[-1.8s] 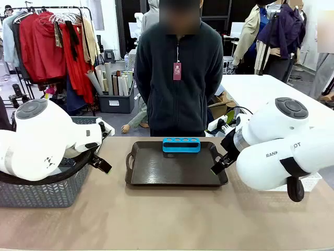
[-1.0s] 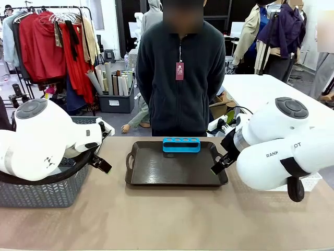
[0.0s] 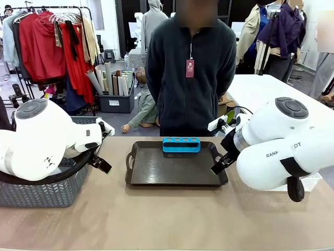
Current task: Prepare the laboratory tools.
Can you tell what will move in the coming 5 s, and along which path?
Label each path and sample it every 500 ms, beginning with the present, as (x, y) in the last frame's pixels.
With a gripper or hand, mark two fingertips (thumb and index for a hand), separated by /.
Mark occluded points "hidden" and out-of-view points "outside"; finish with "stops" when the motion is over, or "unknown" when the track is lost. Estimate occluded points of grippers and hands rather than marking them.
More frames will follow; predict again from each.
hand on the left: outside outside outside (164, 129)/(162, 132) (167, 134)/(164, 138) (166, 138)/(163, 144) (163, 138)/(159, 144) stops
hand on the right: outside outside outside outside outside (220, 140)/(223, 145) (217, 140)/(221, 145) (217, 140)/(220, 145) (216, 139)/(219, 145) (222, 137)/(227, 141) (235, 123)/(239, 127)
robot's left gripper: (108, 172)/(92, 162) (113, 176)/(97, 165) (122, 178)/(108, 167) (121, 150)/(107, 138) (116, 125)/(103, 112) (117, 126)/(104, 112) (125, 115)/(112, 103) (125, 106)/(113, 95) (121, 97)/(109, 85) (121, 93)/(108, 81) (121, 94)/(109, 82)
robot's right gripper: (224, 155)/(208, 167) (218, 159)/(202, 170) (214, 152)/(199, 161) (228, 128)/(215, 135) (243, 109)/(230, 116) (242, 109)/(230, 116) (241, 98)/(231, 107) (244, 88)/(236, 95) (249, 83)/(241, 90) (249, 80)/(241, 87) (249, 79)/(241, 86)

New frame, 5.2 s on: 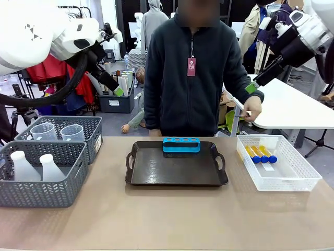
blue-capped test tube of yellow liquid: (268, 154) (268, 154) (273, 147) (261, 120) (222, 78) (190, 42) (183, 28) (181, 14) (179, 3) (178, 9) (184, 47)
hand on the left: (160, 138)/(157, 144) (159, 138)/(156, 143) (158, 137)/(154, 143) (156, 138)/(153, 144) (154, 139)/(151, 145) (152, 139)/(149, 145) (150, 139)/(147, 144) stops
hand on the right: (242, 115)/(245, 120) (267, 150)/(277, 155) (272, 147)/(282, 151) (259, 118)/(269, 117) (220, 75)/(226, 68) (187, 38)/(190, 26) (184, 21)/(185, 12) (184, 9)/(184, 5) (184, 1)/(184, 0) (183, 3)/(182, 0) (185, 41)/(186, 29)
robot's left gripper: (121, 94)/(109, 82) (121, 94)/(109, 82) (115, 97)/(102, 86) (78, 108)/(61, 95) (49, 130)/(31, 117) (44, 135)/(25, 122) (40, 140)/(21, 128) (28, 154)/(6, 146) (33, 156)/(11, 151) stops

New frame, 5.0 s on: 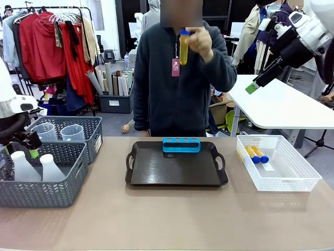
blue-capped test tube of yellow liquid: (184, 47) (189, 97) (193, 128) (194, 139) stops
blue-capped test tube of yellow liquid: (259, 154) (259, 154) (259, 154) (259, 154) (259, 154) (259, 154) (258, 151) (248, 133) (237, 115) (197, 65) (185, 28)
translucent white conical flask: (25, 170) (25, 170) (25, 170) (24, 170) (24, 170) (21, 159) (15, 137) (20, 118) (24, 100) (28, 100) (67, 98)
hand on the left: (149, 139)/(146, 144) (151, 140)/(147, 145) (151, 139)/(147, 145) (149, 139)/(146, 144) (150, 139)/(147, 145) (154, 138)/(151, 144) (158, 137)/(155, 143) (159, 138)/(155, 143) (159, 138)/(156, 144) (158, 138)/(155, 144) (156, 138)/(152, 144)
hand on the right: (185, 41)/(186, 29) (190, 95)/(192, 84) (194, 121)/(196, 124) (196, 127)/(199, 134) (204, 120)/(211, 125) (241, 139)/(250, 142) (260, 152)/(268, 156) (248, 130)/(256, 133) (236, 107)/(244, 111) (194, 58)/(196, 50) (185, 23)/(185, 16)
robot's left gripper: (34, 157)/(13, 153) (34, 157)/(12, 153) (34, 157)/(13, 153) (28, 161)/(8, 159) (24, 162)/(14, 161) (24, 154)/(14, 153) (15, 125)/(5, 122) (24, 93)/(14, 88) (24, 89)/(14, 84) (27, 90)/(16, 85) (76, 84)/(68, 78)

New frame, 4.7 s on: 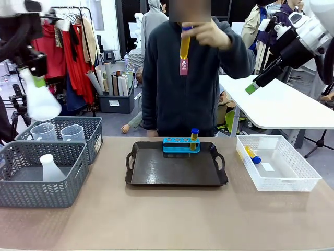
blue-capped test tube of yellow liquid: (185, 42) (185, 19) (184, 1) hidden (187, 19) (185, 75) (184, 117) (185, 134) (186, 139) stops
translucent white conical flask: (40, 96) (85, 100) (121, 103) (127, 106) (144, 116) (159, 118) (156, 117) (154, 117) (161, 118) (175, 119) (186, 128)
hand on the left: (157, 138)/(153, 144) (155, 138)/(152, 144) (155, 139)/(151, 144) (156, 139)/(152, 145) (157, 139)/(153, 145) (156, 138)/(153, 144) (156, 138)/(152, 143) (154, 138)/(150, 143) (150, 138)/(146, 144) (148, 139)/(144, 145) (152, 138)/(148, 144)
hand on the right: (182, 35)/(183, 25) (187, 16)/(187, 11) (190, 0)/(189, 0) outside (189, 10)/(189, 4) (184, 69)/(185, 60) (184, 114)/(184, 108) (186, 127)/(185, 128) (192, 121)/(199, 126) (215, 118)/(227, 123) (244, 135)/(253, 139)
robot's left gripper: (41, 86)/(31, 80) (96, 88)/(89, 81) (125, 96)/(119, 89) (126, 97)/(120, 90) (146, 108)/(141, 102) (164, 112)/(160, 106) (158, 109)/(154, 103) (156, 109)/(153, 103) (161, 111)/(157, 105) (177, 113)/(174, 107) (189, 122)/(186, 117)

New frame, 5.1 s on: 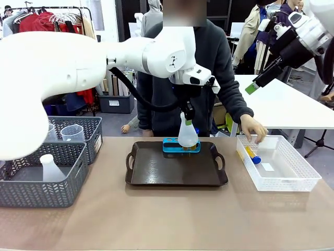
blue-capped test tube of yellow liquid: (252, 154) (254, 154) (259, 145) (244, 120) (206, 80) (186, 35) (185, 2) (183, 2) (183, 2) (182, 5) (181, 13)
translucent white conical flask: (187, 131) (191, 144) (191, 152) (189, 156) stops
hand on the right: (249, 141)/(257, 143) (252, 152)/(262, 155) (258, 149)/(268, 149) (242, 118)/(251, 117) (207, 73)/(210, 69) (190, 29)/(190, 24) (189, 0)/(189, 0) (188, 0)/(187, 0) (188, 0)/(187, 0) (186, 0)/(186, 0) (183, 4)/(181, 1)
robot's left gripper: (190, 126)/(187, 120) (195, 141)/(192, 135) (194, 147)/(192, 142) (192, 153)/(190, 147) (193, 153)/(189, 144) (194, 146)/(189, 133) (185, 132)/(180, 119) (162, 121)/(155, 107) (128, 103)/(115, 90) (104, 101)/(86, 91) (108, 102)/(90, 92)

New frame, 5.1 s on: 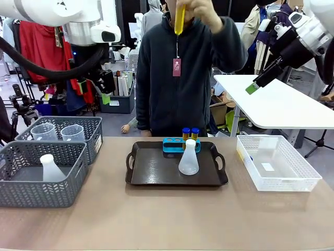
blue-capped test tube of yellow liquid: (180, 18) (175, 90) (177, 124) (178, 134) (178, 137) stops
blue-capped test tube of yellow liquid: (244, 156) (244, 156) (244, 156) (244, 156) (244, 156) (245, 156) (248, 155) (251, 152) (241, 130) (208, 94) (184, 50)
clear plastic beaker: (74, 138) (74, 138) (74, 138) (74, 138) (74, 138) (74, 138) (74, 138) (74, 138) (74, 138) (73, 135) (71, 119)
hand on the left: (151, 139)/(147, 144) (149, 138)/(146, 144) (148, 138)/(145, 144) (149, 138)/(146, 144) (151, 138)/(147, 144) (153, 138)/(150, 143) (158, 136)/(154, 142) (158, 136)/(155, 142) (155, 137)/(152, 142) (151, 137)/(148, 143) (149, 138)/(145, 144)
hand on the right: (181, 9)/(178, 2) (173, 85)/(172, 77) (177, 121)/(176, 116) (196, 126)/(198, 125) (218, 124)/(226, 126) (235, 130)/(246, 134) (244, 147)/(255, 152) (249, 153)/(260, 156) (238, 128)/(249, 131) (205, 91)/(211, 89) (180, 45)/(183, 39)
robot's left gripper: (104, 103)/(85, 94) (92, 112)/(71, 107) (93, 117)/(71, 116) (80, 122)/(58, 123) (80, 125)/(58, 125) (80, 131)/(58, 132) (79, 137)/(58, 137) (79, 142)/(59, 141) (75, 143)/(64, 143) (70, 141)/(67, 141) (66, 125)/(63, 124)

